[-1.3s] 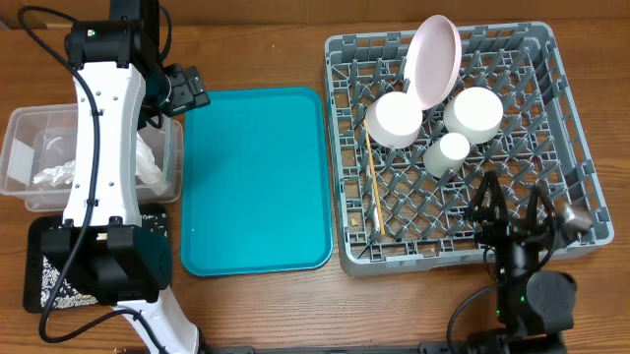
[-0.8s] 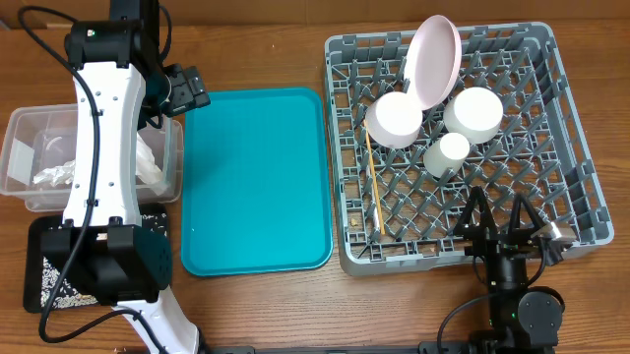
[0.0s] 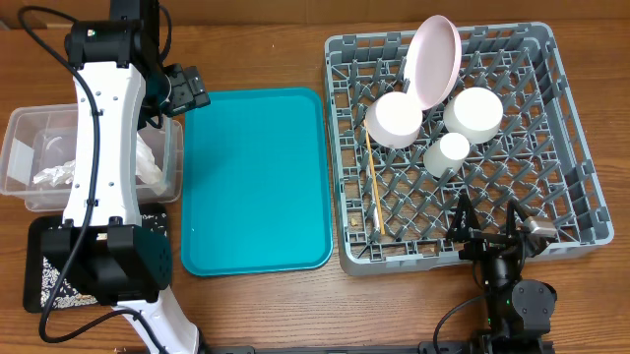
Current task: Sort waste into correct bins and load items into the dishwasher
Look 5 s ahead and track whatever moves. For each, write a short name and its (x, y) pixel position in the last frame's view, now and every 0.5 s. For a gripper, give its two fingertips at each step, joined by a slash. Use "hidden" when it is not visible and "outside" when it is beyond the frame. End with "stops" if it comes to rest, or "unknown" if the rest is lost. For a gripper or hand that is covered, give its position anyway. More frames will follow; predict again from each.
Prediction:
robot's left gripper: (148, 125)/(199, 105) (148, 125)/(199, 105) (142, 116)/(196, 94) (159, 148)/(209, 128) (184, 199)/(227, 187) (182, 223)/(225, 213) (164, 212)/(217, 211) (160, 208)/(214, 208) stops

